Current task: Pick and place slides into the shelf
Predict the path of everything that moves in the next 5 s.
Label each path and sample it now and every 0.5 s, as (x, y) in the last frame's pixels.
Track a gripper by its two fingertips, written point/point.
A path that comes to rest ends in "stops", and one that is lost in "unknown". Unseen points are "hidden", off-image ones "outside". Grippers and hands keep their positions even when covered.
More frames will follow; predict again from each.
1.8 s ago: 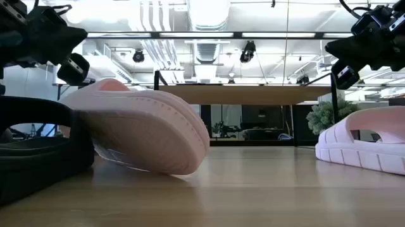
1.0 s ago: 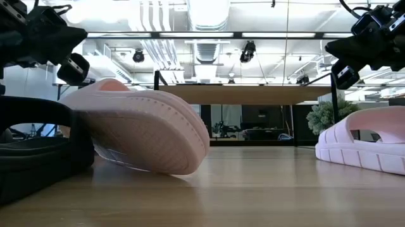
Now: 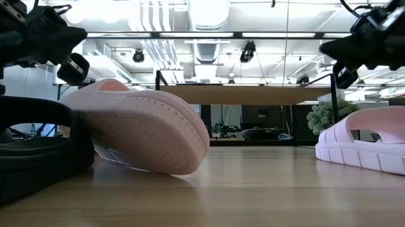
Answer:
robot's left gripper: (83, 37)/(83, 37) (83, 37)/(83, 37) (83, 37)/(83, 37) (85, 36)/(85, 36) (86, 27)/(85, 26) (85, 17)/(85, 17) (81, 1)/(81, 1) (83, 4)/(83, 4) (90, 22)/(90, 22) (102, 41)/(102, 41) (107, 47)/(107, 47)
robot's right gripper: (317, 51)/(317, 51) (319, 38)/(319, 38) outside outside outside outside outside outside outside outside outside

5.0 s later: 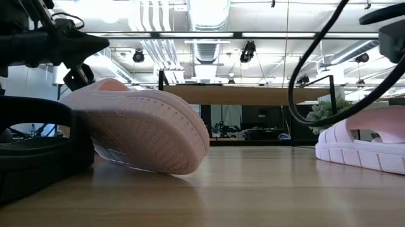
pink slide sandal: hidden (401, 103) (368, 74) (346, 86) (336, 113) (335, 124) (337, 133) (337, 136) stops
pink slide sandal: (370, 141) (365, 142) (359, 143) stops
robot's right gripper: outside outside (339, 50)/(338, 50) (308, 97)/(308, 97) (298, 110)/(298, 110) (306, 120)/(306, 120) (317, 123)/(313, 116) (313, 83)/(306, 81) (343, 100)/(329, 94) (346, 117)/(334, 109) (349, 107)/(336, 100)

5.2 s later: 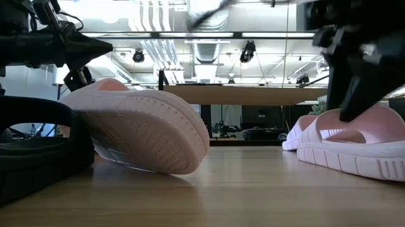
pink slide sandal: (357, 143) (356, 143) (343, 77) (309, 100) (302, 129) (302, 139) stops
robot's left gripper: (111, 51)/(111, 51) (111, 51)/(111, 51) (111, 51)/(111, 51) (111, 52)/(111, 52) (112, 53)/(112, 53) (112, 52)/(112, 52) (109, 30)/(109, 30) outside (153, 17)/(153, 17) (209, 54)/(209, 54) (245, 108)/(245, 108)
robot's right gripper: (344, 122)/(333, 112) (334, 136)/(332, 133) (311, 90)/(311, 90) (266, 107)/(266, 106) (275, 129)/(273, 126) (280, 113)/(278, 106) (312, 70)/(318, 71) (325, 55)/(325, 55) (366, 51)/(366, 51) (382, 73)/(382, 73) (383, 88)/(383, 88)

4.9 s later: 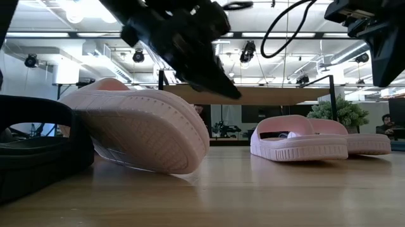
pink slide sandal: (299, 139) (299, 139) (299, 139) (295, 139) (290, 138) (285, 138) stops
robot's left gripper: (240, 96)/(240, 96) (262, 118)/(262, 118) (213, 108)/(213, 108) (183, 99)/(183, 99) (179, 106)/(179, 106) (215, 99)/(215, 99) (253, 124)/(253, 124) (245, 144)/(245, 144) (250, 136)/(250, 136) (250, 142)/(250, 142) (213, 75)/(213, 75)
robot's right gripper: (382, 87)/(382, 87) outside (381, 140)/(381, 140) (314, 152)/(314, 152) (298, 131)/(298, 131) (374, 69)/(374, 69) (381, 74)/(381, 74) (381, 76)/(381, 76) (383, 80)/(383, 80) (393, 81)/(393, 81) (374, 77)/(374, 77)

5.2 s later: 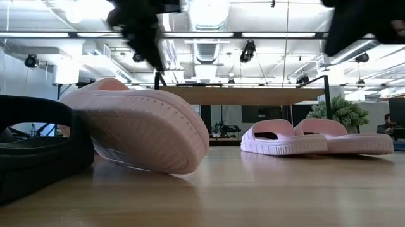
pink slide sandal: (135, 127) (135, 127) (135, 127) (135, 127) (135, 122) (194, 72) (254, 27) (259, 51) (263, 74) (269, 79) (275, 78)
wooden shelf with black frame: (242, 110) (242, 110) (242, 110) (242, 110) (242, 110) (242, 110) (242, 110) (242, 110) (243, 110) (248, 110) (253, 110)
robot's left gripper: (163, 73)/(163, 73) (80, 75)/(80, 75) (50, 70)/(49, 70) (29, 82)/(20, 78) (27, 91)/(19, 88) (30, 87)/(22, 83) (42, 83)/(35, 79) (56, 77)/(51, 73) (82, 78)/(82, 75) (85, 77)/(85, 75) (91, 74)/(92, 72)
robot's right gripper: (320, 56)/(320, 56) (262, 44)/(272, 57) (199, 53)/(211, 65) (168, 88)/(175, 87) (118, 101)/(130, 97) (159, 97)/(159, 97) (247, 14)/(247, 14) (266, 59)/(266, 58) (259, 77)/(259, 77) (262, 88)/(263, 86) (258, 70)/(261, 67)

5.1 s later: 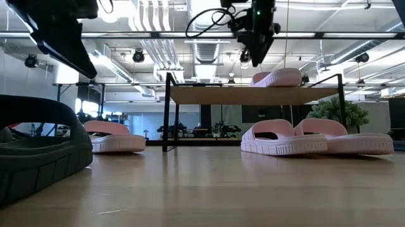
pink slide sandal: (276, 78) (276, 78) (276, 78) (276, 78) (276, 78) (276, 78) (276, 78) (274, 77) (257, 73) (244, 74) (244, 78)
robot's left gripper: (94, 74)/(96, 71) (93, 80)/(95, 79) (96, 107)/(97, 111) (93, 121)/(93, 127) (93, 113)/(94, 117) (92, 70)/(94, 68) (92, 60)/(95, 57) (93, 61)/(95, 59) (93, 62)/(96, 60) (99, 65)/(101, 63) (99, 67)/(102, 65)
robot's right gripper: (255, 66)/(259, 63) (257, 59)/(262, 57) (266, 37)/(274, 36) (268, 39)/(275, 38) (276, 53)/(280, 50) (272, 63)/(272, 57) (265, 81)/(264, 75) (262, 85)/(262, 84) (253, 77)/(253, 77) (241, 82)/(241, 82) (239, 85)/(239, 82)

